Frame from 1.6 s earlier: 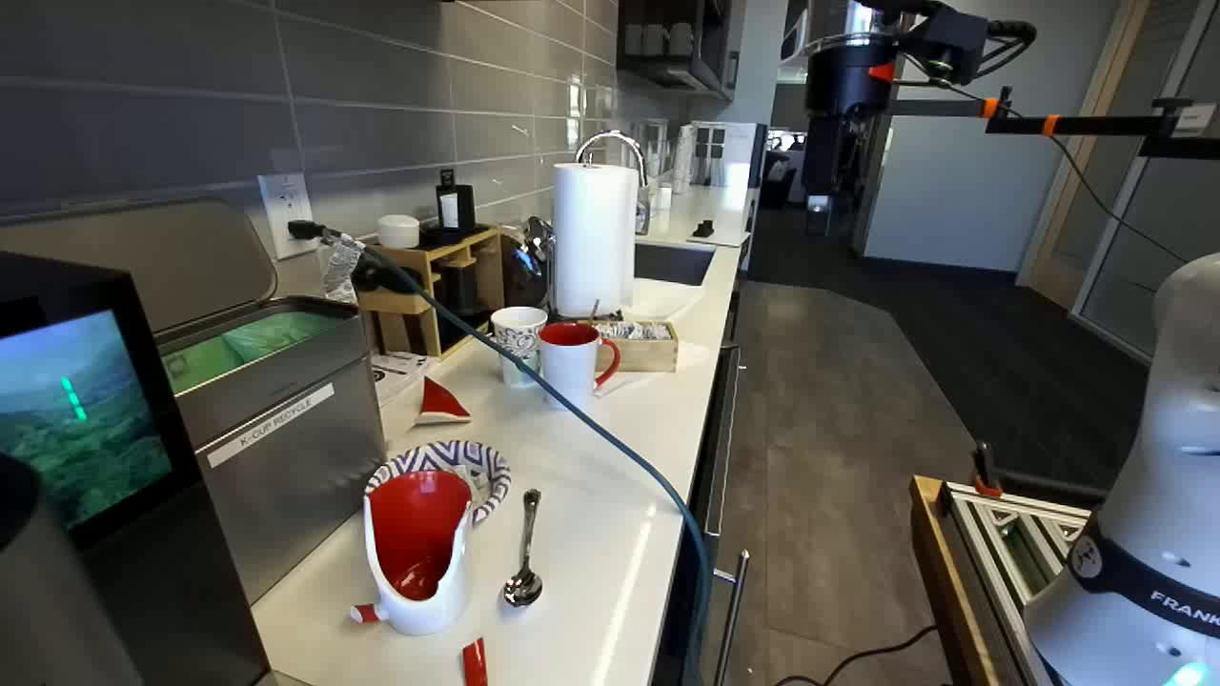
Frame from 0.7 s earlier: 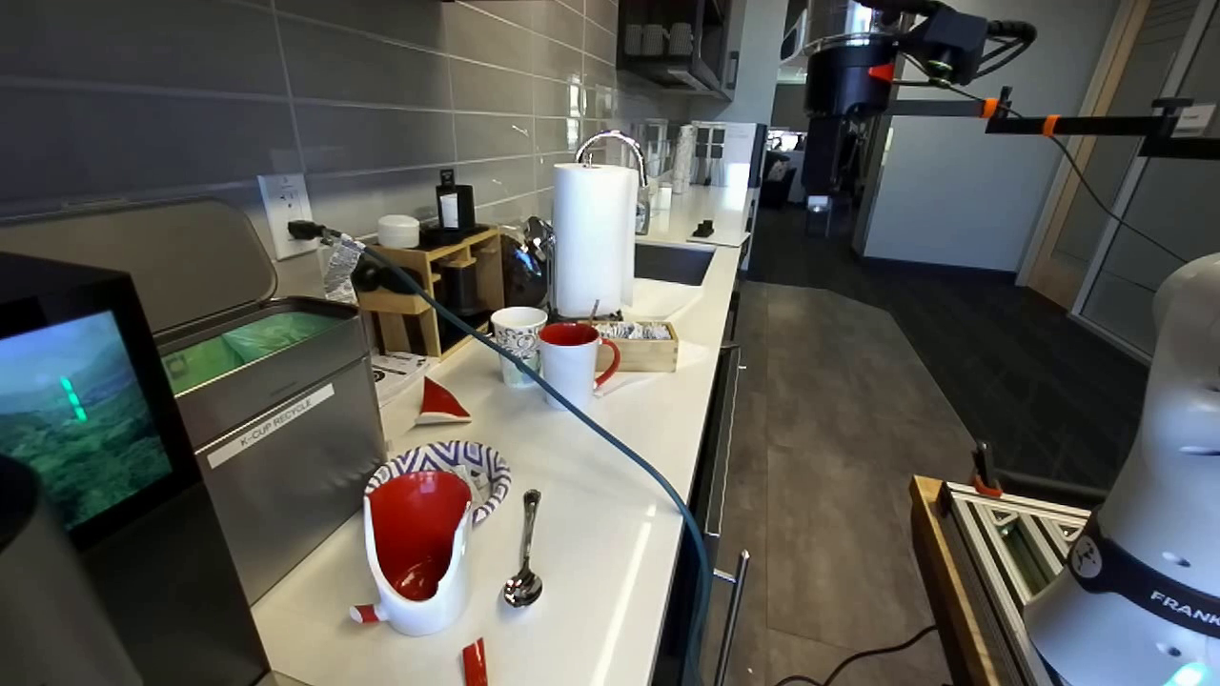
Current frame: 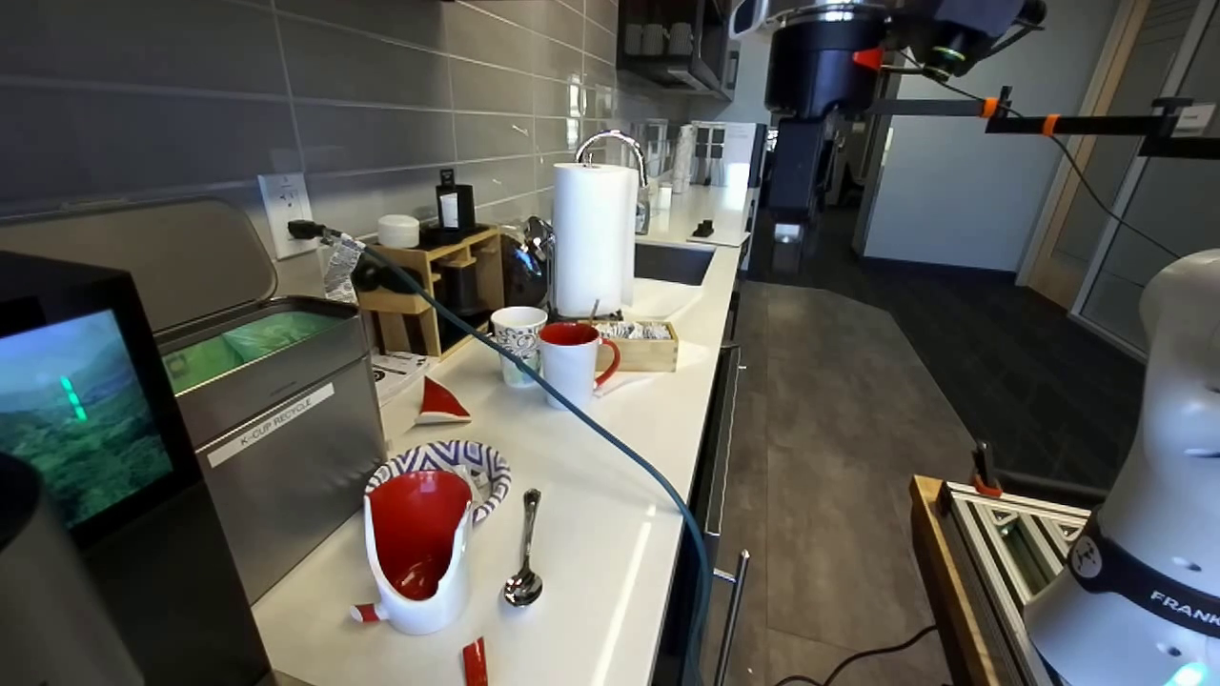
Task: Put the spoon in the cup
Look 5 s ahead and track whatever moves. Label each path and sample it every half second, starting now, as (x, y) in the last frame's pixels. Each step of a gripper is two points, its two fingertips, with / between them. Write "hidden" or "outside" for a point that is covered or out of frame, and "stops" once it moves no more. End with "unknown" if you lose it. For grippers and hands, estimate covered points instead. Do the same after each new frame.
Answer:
gripper: (798, 258)/(785, 278) (740, 292)/(764, 328) (696, 307)/(738, 340) (693, 305)/(736, 339) (638, 304)/(699, 360) (528, 363)/(601, 415) (513, 451)/(597, 472) (512, 453)/(597, 473) (543, 509)/(627, 521) (515, 549)/(603, 560) (502, 540)/(576, 551)

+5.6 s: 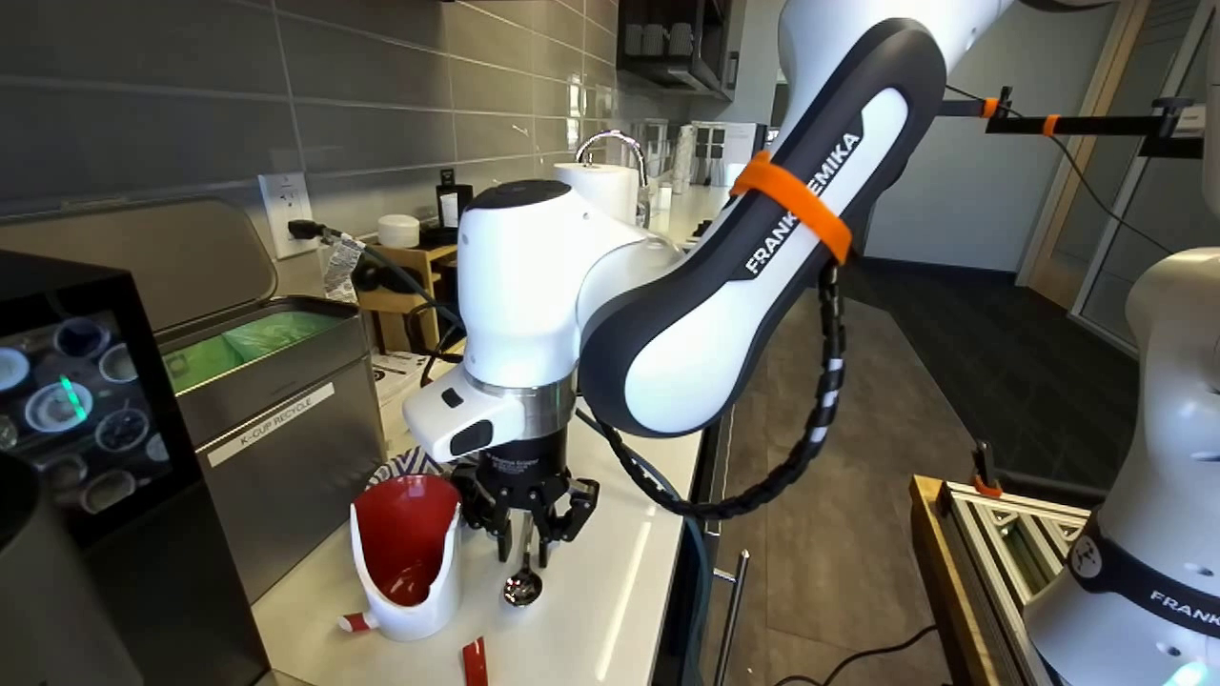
metal spoon: (524, 553) (529, 549) (547, 514) (552, 430) (583, 341) (588, 303) (571, 286) (553, 283) (547, 284) (546, 288) (550, 300)
gripper: (507, 552)/(544, 556) (528, 551)/(536, 552) (561, 534)/(569, 535) (529, 439)/(537, 443) (579, 324)/(583, 327) (579, 312)/(583, 315) (564, 278)/(566, 281) (536, 278)/(537, 280) (537, 281)/(537, 283) stops

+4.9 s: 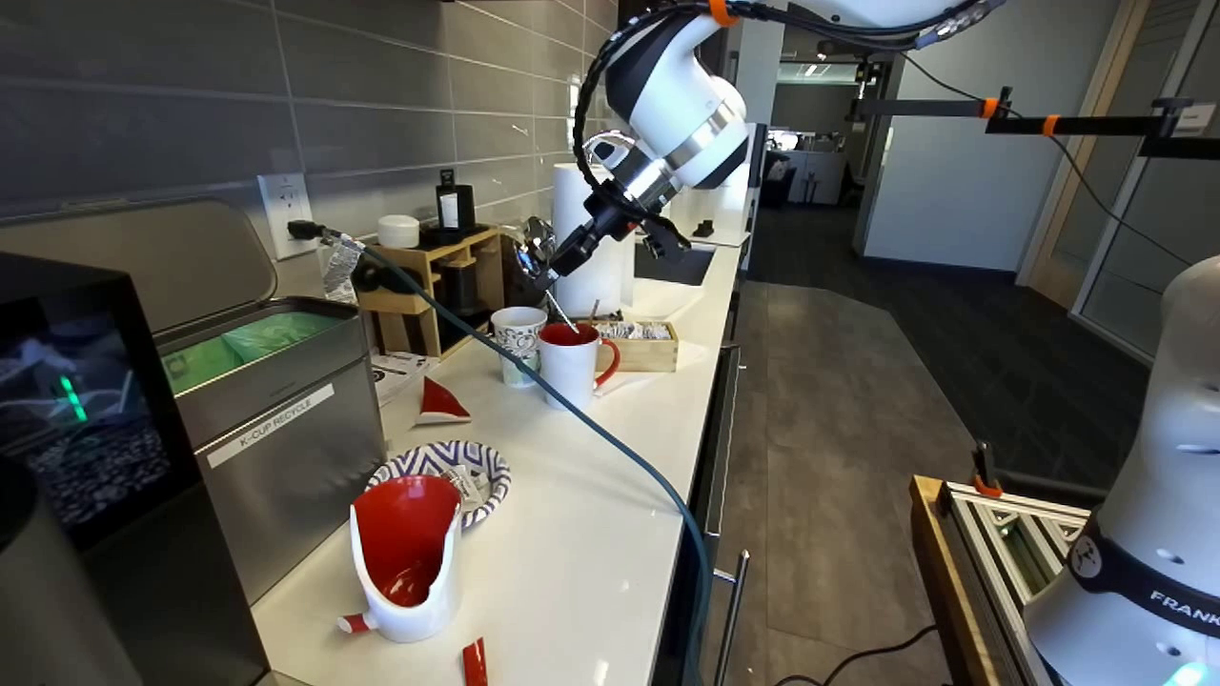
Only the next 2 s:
metal spoon: (549, 297) (554, 315) (559, 333) stops
gripper: (539, 289)/(539, 290) (540, 310)/(540, 312) (552, 328)/(552, 329) (554, 326)/(552, 333) (554, 283)/(555, 300)

